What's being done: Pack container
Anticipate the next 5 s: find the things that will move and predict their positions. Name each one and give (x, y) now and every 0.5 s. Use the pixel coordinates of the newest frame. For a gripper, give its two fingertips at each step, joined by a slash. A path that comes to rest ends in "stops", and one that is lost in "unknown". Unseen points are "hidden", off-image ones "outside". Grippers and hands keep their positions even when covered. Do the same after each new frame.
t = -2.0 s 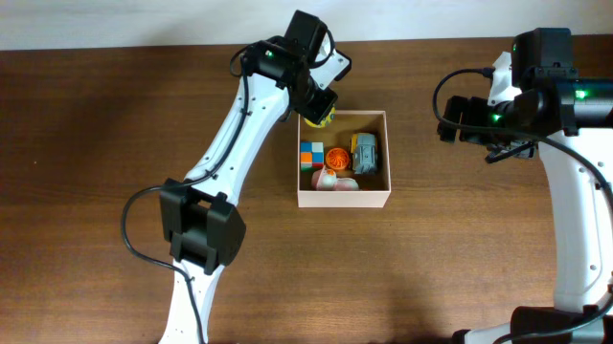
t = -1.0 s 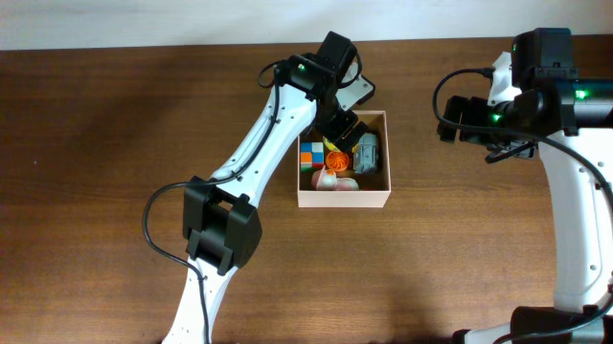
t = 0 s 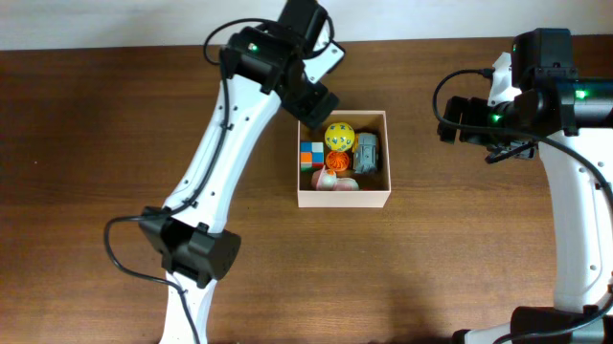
robot's left gripper: (283, 82)/(321, 113) (230, 61)/(278, 90) (78, 53)/(150, 66) (3, 96)/(92, 96) (15, 109)/(100, 109) stops
robot's right gripper: (440, 130)/(491, 142) (440, 130)/(491, 142) (443, 119)/(496, 128) (506, 125)/(578, 132) (497, 119)/(567, 127) (492, 121)/(560, 128) (485, 118)/(554, 119) (497, 101)/(574, 93) (459, 180)/(520, 174) (447, 210)/(503, 206) (443, 219)/(497, 217)

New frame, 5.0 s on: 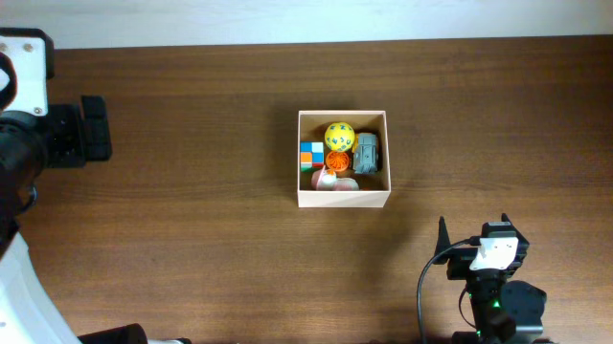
robot's left gripper: (16, 112)/(101, 111) (16, 112)/(101, 111) (16, 112)/(101, 111) (16, 112)/(101, 111) (15, 108)/(100, 109) (31, 68)/(110, 71) (110, 142)/(171, 148) (140, 188)/(196, 195) (159, 208)/(212, 217) (167, 213)/(219, 222) (167, 213)/(219, 222)

